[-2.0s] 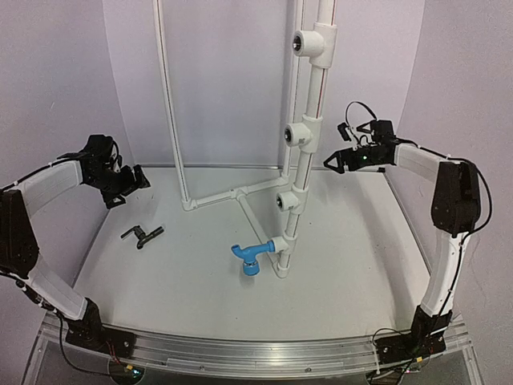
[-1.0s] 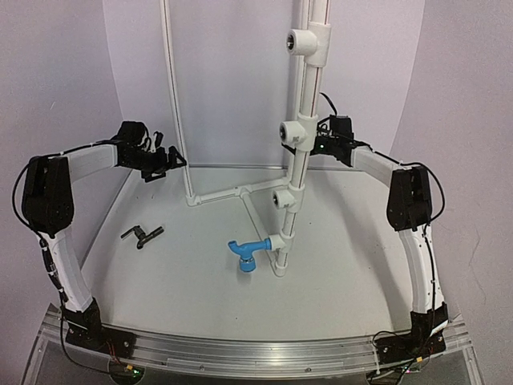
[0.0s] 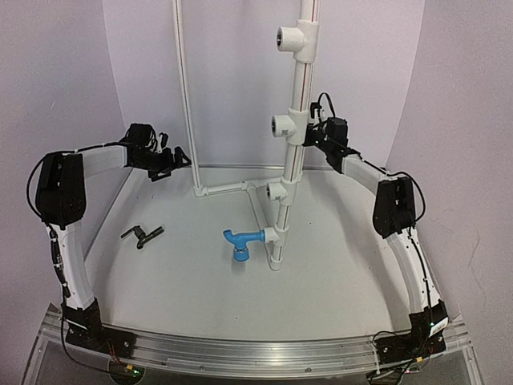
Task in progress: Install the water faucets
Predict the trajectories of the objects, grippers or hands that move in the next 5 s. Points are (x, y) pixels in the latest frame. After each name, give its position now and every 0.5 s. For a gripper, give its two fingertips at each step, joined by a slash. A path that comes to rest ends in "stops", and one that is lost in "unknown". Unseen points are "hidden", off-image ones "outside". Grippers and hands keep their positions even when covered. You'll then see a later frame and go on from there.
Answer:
white pipe frame: (276, 126) (276, 126) (279, 125) (283, 123) (289, 120) (289, 120) (289, 120) (289, 120) (290, 120) (296, 121) (305, 123)
blue plastic faucet: (242, 242) (242, 242) (246, 239) (249, 236) (255, 228) (256, 226) (256, 226) (256, 226) (256, 226) (262, 230) (273, 237)
robot's left gripper: (170, 173)/(190, 163) (168, 166)/(186, 154) (167, 165)/(185, 153) (164, 165)/(182, 153) (151, 191)/(173, 179) (122, 223)/(147, 211) (136, 192)/(157, 178) (187, 142)/(201, 139) (204, 127)/(213, 128) (205, 129)/(209, 131) (189, 140)/(204, 143)
robot's right gripper: (295, 127)/(309, 126) (300, 142)/(320, 138) (301, 131)/(306, 130) (295, 128)/(298, 128) (301, 128)/(310, 127) (299, 132)/(308, 130) (277, 159)/(283, 158) (289, 164)/(297, 164) (300, 165)/(309, 165) stops

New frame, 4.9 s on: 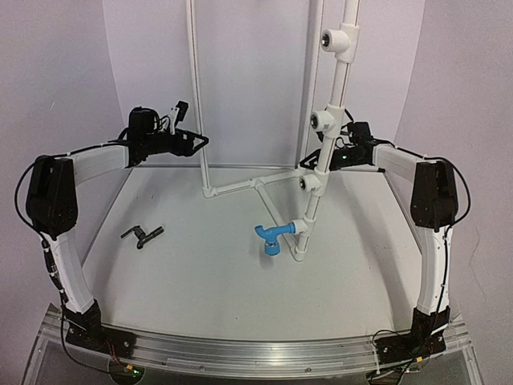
dark metal faucet: (143, 236) (143, 236) (143, 236) (143, 236) (158, 220) (196, 182) (230, 174) (252, 178) (258, 175) (261, 175) (263, 175)
robot's left gripper: (194, 137)/(207, 141) (144, 192)/(162, 188) (119, 226)/(134, 228) (119, 230)/(130, 235) (127, 236)/(131, 238) (160, 208)/(160, 208) (211, 169)/(212, 170) (235, 170)/(235, 171) (240, 169)/(240, 170) (245, 169)/(246, 170) (244, 167)/(246, 170)
robot's right gripper: (301, 164)/(310, 164) (308, 139)/(319, 137) (311, 154)/(321, 154) (310, 157)/(320, 157) (310, 158)/(320, 158) (300, 159)/(309, 159) (290, 162)/(295, 163) (273, 174)/(278, 175) (271, 177)/(275, 178) (270, 182)/(273, 183) (270, 180)/(271, 181)

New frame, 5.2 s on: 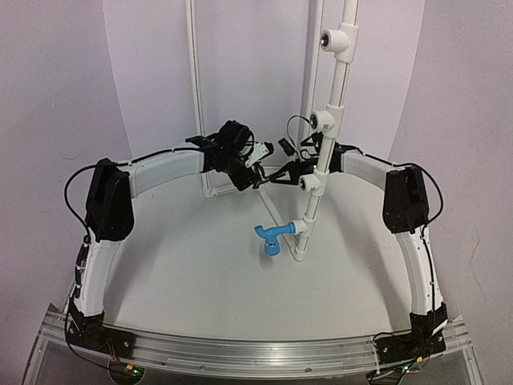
dark metal faucet: (264, 175) (267, 169) (269, 163) (268, 165) (266, 165) (266, 165) (265, 163) (264, 158) (262, 155) (259, 151) (259, 151)
robot's left gripper: (241, 162)/(253, 182) (215, 142)/(234, 144) (238, 156)/(247, 152) (251, 166)/(255, 164) (263, 171)/(264, 172) (264, 166)/(264, 166) (266, 159)/(266, 158) (265, 153)/(265, 153) (263, 152)/(264, 152) (259, 163)/(262, 161) (259, 154)/(262, 153)
robot's right gripper: (271, 180)/(272, 181) (278, 175)/(279, 175) (280, 172)/(280, 172) (280, 174)/(279, 173) (280, 173)/(279, 173) (279, 173)/(278, 173) (277, 169)/(276, 168) (276, 163)/(275, 163) (275, 160)/(274, 160) (272, 153)/(271, 152) (271, 157)/(270, 157)

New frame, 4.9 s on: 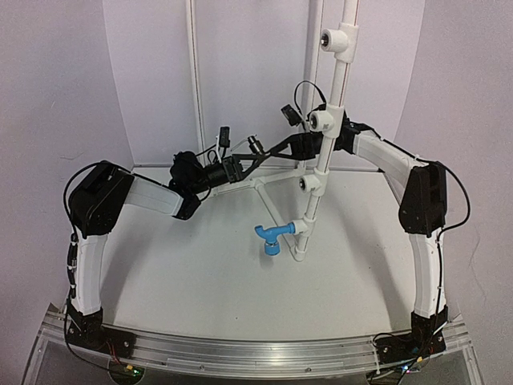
dark metal faucet: (259, 151) (258, 151) (255, 153) (246, 155) (237, 158) (223, 163) (212, 169) (243, 175) (258, 178) (262, 180) (266, 181)
robot's left gripper: (258, 158)/(261, 157) (262, 150)/(263, 149) (263, 153)/(264, 152) (242, 150)/(246, 146) (239, 160)/(244, 156) (204, 154)/(214, 151) (213, 174)/(221, 173) (260, 183)/(267, 182) (256, 179)/(260, 176) (263, 183)/(266, 182) (269, 183)/(272, 181)
robot's right gripper: (271, 154)/(270, 154) (270, 156)/(269, 156) (273, 156)/(271, 155) (327, 134)/(330, 138) (353, 135)/(351, 128) (359, 149)/(358, 135) (323, 155)/(325, 144) (313, 142)/(315, 138) stops

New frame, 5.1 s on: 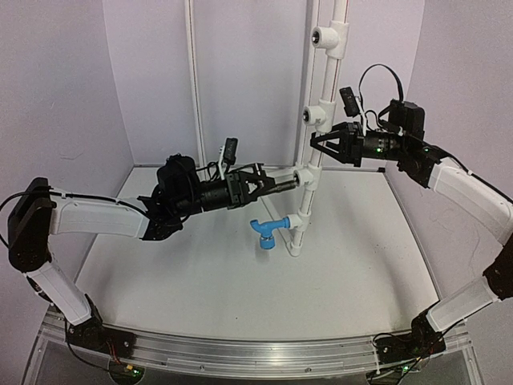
dark metal faucet: (267, 181) (269, 169) (269, 172) (270, 172) (273, 176) (274, 176) (277, 176) (278, 177) (279, 182) (279, 185) (275, 187)
robot's left gripper: (269, 183)/(272, 180) (272, 169)/(275, 167) (272, 173)/(275, 170) (273, 172)/(276, 169) (275, 178)/(278, 175) (276, 176)/(280, 174) (278, 175)/(284, 178) (280, 177)/(285, 187) (281, 178)/(284, 190) stops

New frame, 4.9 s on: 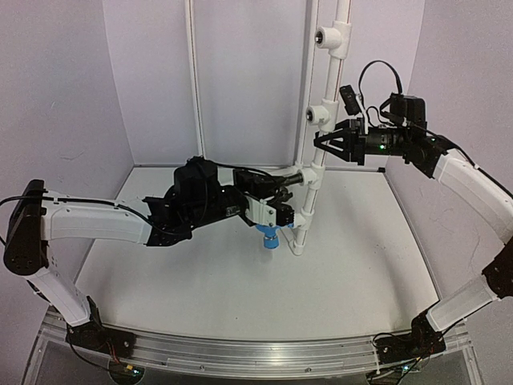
dark metal faucet: (279, 186) (253, 191) (255, 173) (261, 178) (271, 182) (273, 181) (274, 178) (275, 175) (278, 173) stops
robot's left gripper: (282, 179)/(282, 190) (262, 184)/(262, 195) (255, 164)/(264, 170) (261, 181)/(265, 176) (276, 186)/(278, 179) (276, 184)/(278, 177) (277, 180)/(279, 172) (279, 179)/(281, 171) (282, 176)/(284, 169) stops

